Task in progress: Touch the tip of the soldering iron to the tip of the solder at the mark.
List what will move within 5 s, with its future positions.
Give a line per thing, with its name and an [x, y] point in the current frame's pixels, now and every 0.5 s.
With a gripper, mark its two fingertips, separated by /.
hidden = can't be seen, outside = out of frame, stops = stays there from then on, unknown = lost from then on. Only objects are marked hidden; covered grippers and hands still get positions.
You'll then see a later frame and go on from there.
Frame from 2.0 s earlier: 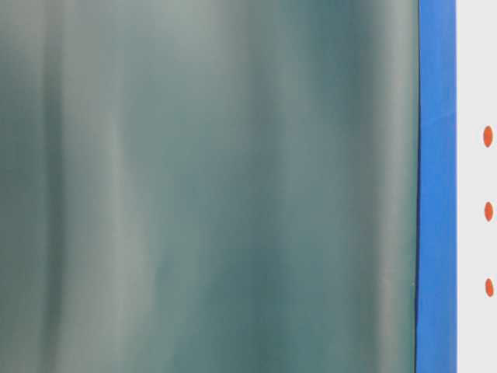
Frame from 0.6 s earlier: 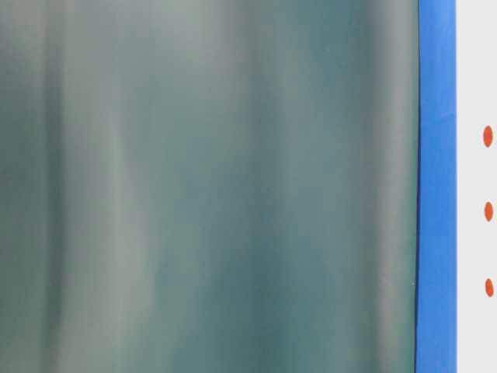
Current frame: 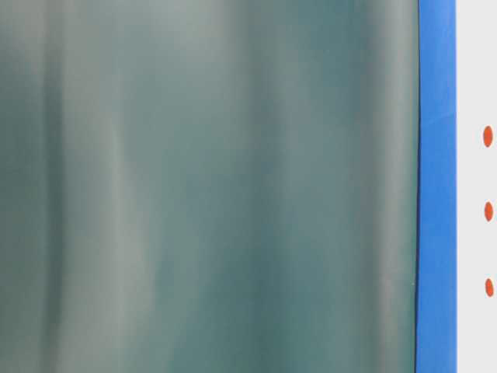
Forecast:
red-handled soldering iron: hidden hidden hidden hidden [483, 2] [425, 71] [398, 80] [396, 84] [396, 92] [397, 92] [411, 112]
yellow solder wire: hidden hidden hidden hidden hidden [458, 307] [435, 297] [451, 310] [485, 334] [493, 331] [495, 331]
left gripper: outside outside outside outside outside [445, 363]/[441, 358] [426, 348]/[422, 341] [429, 357]/[426, 350] outside outside outside
right gripper: outside outside outside outside outside [433, 7]/[429, 5] [413, 24]/[408, 23] [412, 30]/[407, 28] [412, 46]/[407, 44] [412, 47]/[408, 45] [426, 75]/[422, 73]

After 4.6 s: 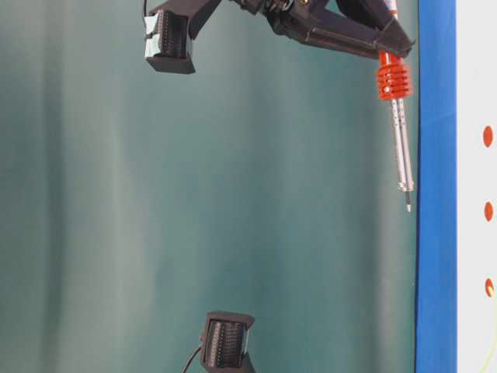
red-handled soldering iron: [397, 92] [414, 116] [432, 140] [444, 155] stops
yellow solder wire: [495, 331] [495, 331] [495, 331] [495, 331] [495, 332] [495, 333] [495, 332] [495, 332] [495, 332] [495, 332] [456, 333]
right gripper: [412, 47]/[408, 45] [429, 81]/[425, 79] [446, 115]/[442, 112] [459, 136]/[454, 133] [464, 136]/[458, 133] stops

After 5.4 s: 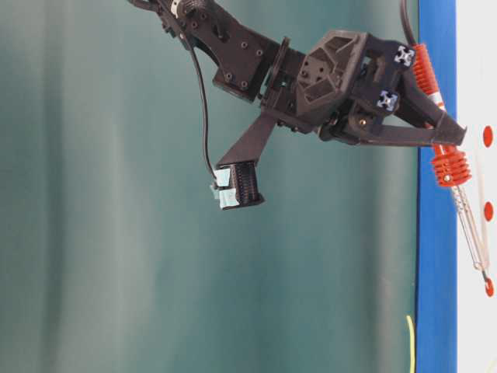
red-handled soldering iron: [447, 155] [415, 122] [400, 94] [398, 85] [402, 85] [410, 82] [430, 89] [454, 95] stops
yellow solder wire: [412, 343] [412, 346] [412, 347] [425, 326] [461, 301] [486, 292] [489, 293] stops
left gripper: outside outside outside [423, 371]/[419, 365] [460, 335]/[456, 328] [492, 309]/[488, 302] [495, 311]/[491, 304] [495, 312]/[492, 305] stops
right gripper: [465, 135]/[460, 132] [430, 99]/[425, 95] [412, 54]/[408, 50] [408, 35]/[404, 32] [412, 33]/[408, 30] [420, 29]/[415, 27] [441, 40]/[436, 37] [467, 57]/[462, 54] [471, 55]/[466, 52] stops

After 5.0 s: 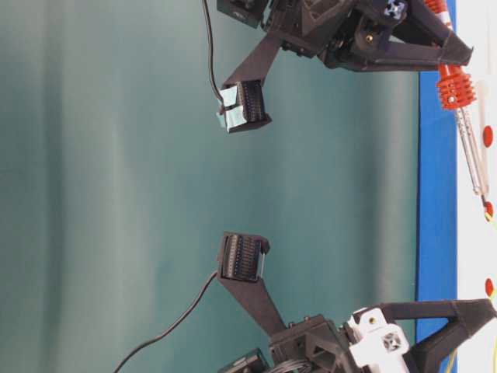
red-handled soldering iron: [457, 93] [457, 93] [457, 93] [457, 93] [456, 93] [429, 88] [422, 74] [415, 59] [408, 44] [422, 44] [424, 44]
yellow solder wire: [492, 295] [492, 295] [492, 295] [489, 296] [436, 293] [436, 293] [431, 281] [426, 269] [421, 256] [434, 255] [451, 253]
left gripper: [495, 315]/[494, 308] [495, 315]/[494, 308] [495, 315]/[494, 308] [492, 317]/[489, 309] [429, 342]/[425, 334] [430, 342]/[425, 334] [437, 306]/[432, 299] [444, 271]/[439, 264] [451, 236]/[446, 229] [466, 233]/[462, 226] [486, 231]/[481, 224]
right gripper: [471, 54]/[467, 51] [471, 54]/[467, 51] [471, 54]/[467, 51] [471, 54]/[467, 51] [471, 54]/[466, 51] [439, 40]/[434, 37] outside outside outside outside outside

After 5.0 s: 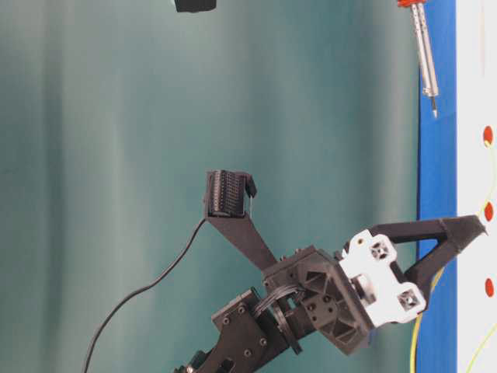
red-handled soldering iron: [423, 44] [443, 40] [465, 48] [466, 47] [466, 47] [466, 47] [466, 47] [466, 47] [466, 47] [403, 47] [368, 48]
yellow solder wire: [451, 253] [451, 253] [451, 253] [453, 251] [454, 251] [454, 251] [453, 251] [426, 264] [398, 277] [392, 283] [396, 282]
left gripper: [486, 231]/[481, 224] [486, 231]/[481, 224] [486, 231]/[481, 224] [489, 228]/[484, 220] [489, 228]/[485, 220] [489, 228]/[485, 220] [489, 228]/[484, 220] [449, 259]/[445, 251] [410, 289]/[405, 281] [402, 300]/[397, 292] [404, 305]/[398, 297]

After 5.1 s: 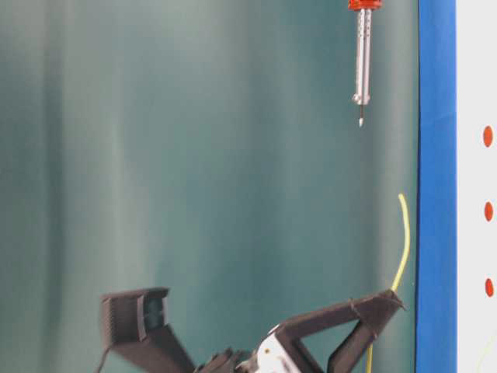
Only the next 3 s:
red-handled soldering iron: [363, 48] [398, 51] hidden hidden hidden hidden hidden

